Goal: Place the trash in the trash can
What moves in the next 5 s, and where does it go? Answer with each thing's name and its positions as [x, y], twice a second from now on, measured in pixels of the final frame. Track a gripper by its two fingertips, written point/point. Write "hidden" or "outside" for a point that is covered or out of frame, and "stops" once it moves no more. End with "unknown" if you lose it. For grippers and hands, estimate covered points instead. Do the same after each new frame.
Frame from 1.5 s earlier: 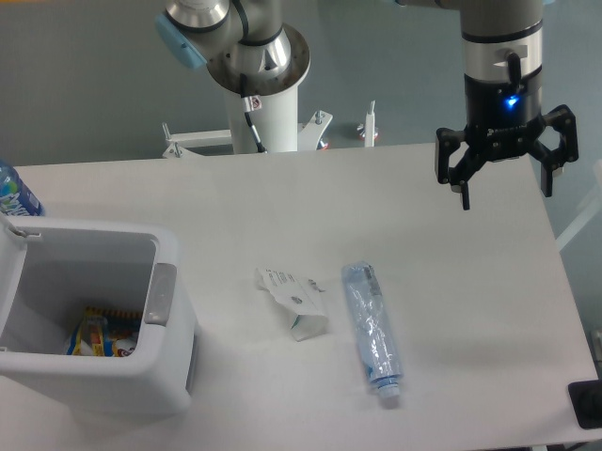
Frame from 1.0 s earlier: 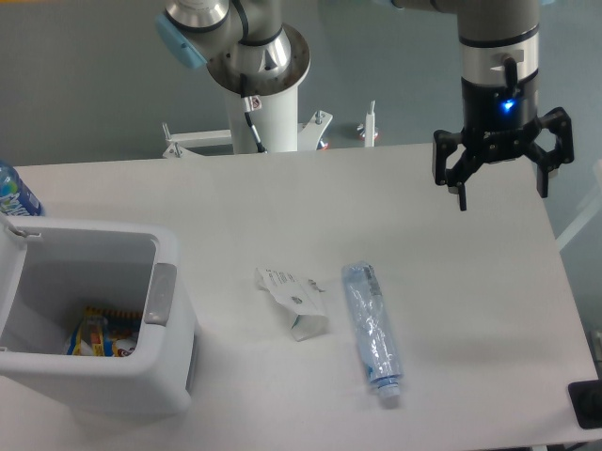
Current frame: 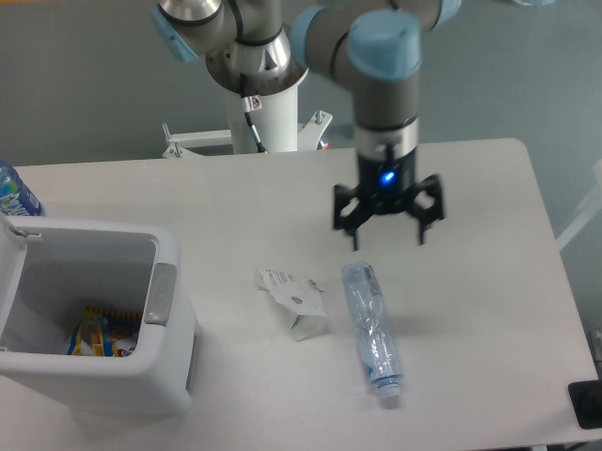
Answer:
crumpled white wrapper: [294, 302] [294, 302] [294, 302] [294, 302] [294, 302] [305, 302] [305, 307] [310, 310] [316, 309] [255, 295] [162, 288]
gripper: [424, 235]/[364, 242] [349, 287]/[294, 290] [319, 301]/[266, 304] [313, 305]/[262, 312] [323, 301]/[275, 311] [316, 303]/[293, 308] [302, 305]/[302, 305] [309, 303]/[309, 303] [330, 289]/[330, 289] [277, 270]/[277, 270] [165, 252]/[165, 252]

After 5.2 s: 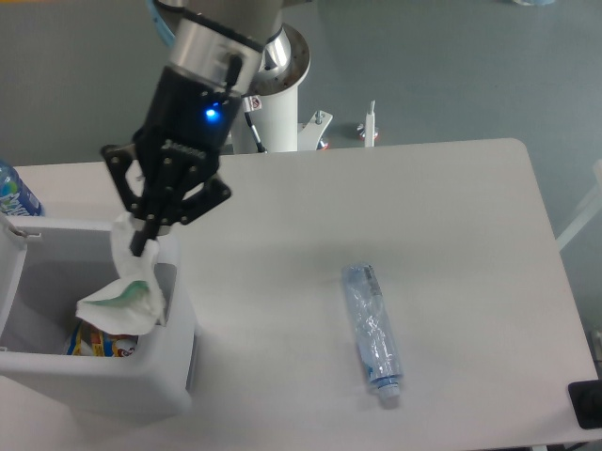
crumpled white wrapper: [126, 287] [91, 294] [79, 315] [104, 327] [113, 327] stops
gripper: [133, 255]/[133, 255] [85, 257]/[85, 257] [85, 279]/[81, 278] [111, 292]/[56, 277] [190, 288]/[107, 269] [348, 288]/[269, 296] [418, 327]/[350, 345] [429, 363]/[372, 380] [434, 357]/[379, 363] [423, 365]/[369, 369] [418, 371]/[365, 375]

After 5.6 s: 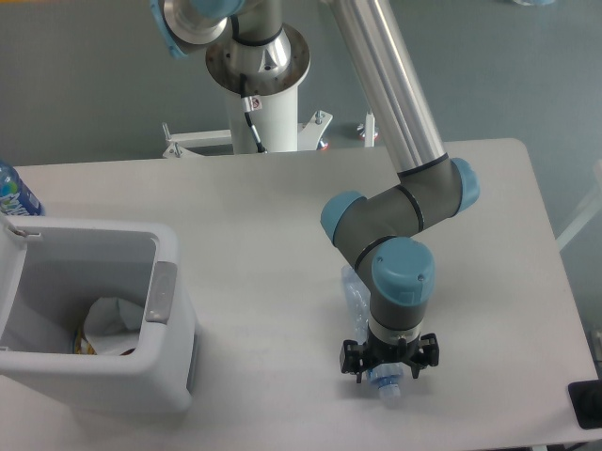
clear plastic bottle: [372, 330] [372, 330] [372, 330] [372, 330] [374, 331] [385, 336] [397, 340] [410, 346] [419, 346] [379, 324] [297, 297]
gripper: [416, 373]/[364, 377] [410, 376]/[369, 379] [409, 375]/[372, 378] [406, 376]/[374, 379] [406, 377]/[377, 379] [409, 378]/[382, 381] [425, 387]/[397, 390] [456, 398]/[425, 404] [498, 403]/[464, 412] [452, 370]/[412, 377] [348, 339]/[304, 341]

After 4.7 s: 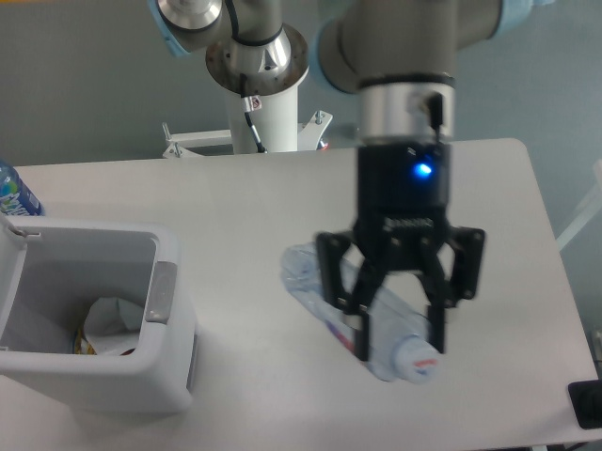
clear plastic bottle: [358, 313] [266, 289] [187, 271] [150, 278] [135, 284] [121, 288] [116, 295] [111, 305] [106, 309] [97, 318] [86, 321]
gripper: [428, 353]/[384, 358] [308, 331]/[263, 331] [196, 318]/[161, 315] [154, 325]/[124, 321] [144, 328]/[120, 325] [120, 333]/[115, 333] [114, 337]/[114, 337] [107, 350]/[107, 350] [100, 350]/[100, 350] [88, 358]/[88, 358] [78, 360]/[78, 360]

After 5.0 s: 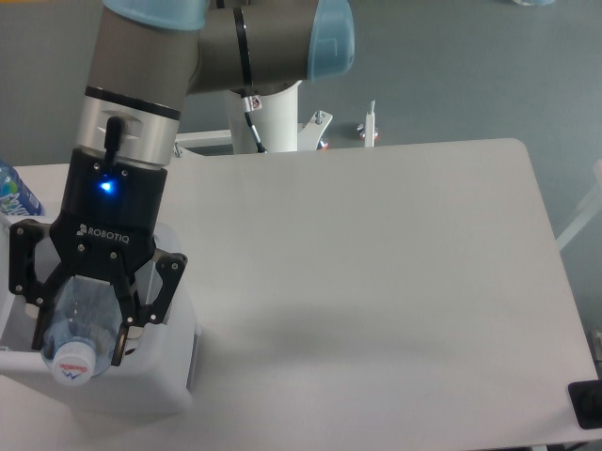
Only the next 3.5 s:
clear plastic bottle: [86, 321] [75, 329] [72, 334] [69, 340] [80, 323] [92, 306] [89, 306] [87, 307]
gripper: [78, 360]/[78, 360] [70, 366]/[70, 366] [70, 369]/[70, 369] [69, 377]/[69, 377] [71, 371]/[30, 360] [96, 346]/[8, 321] [243, 324]/[151, 314] [440, 256]/[353, 264]

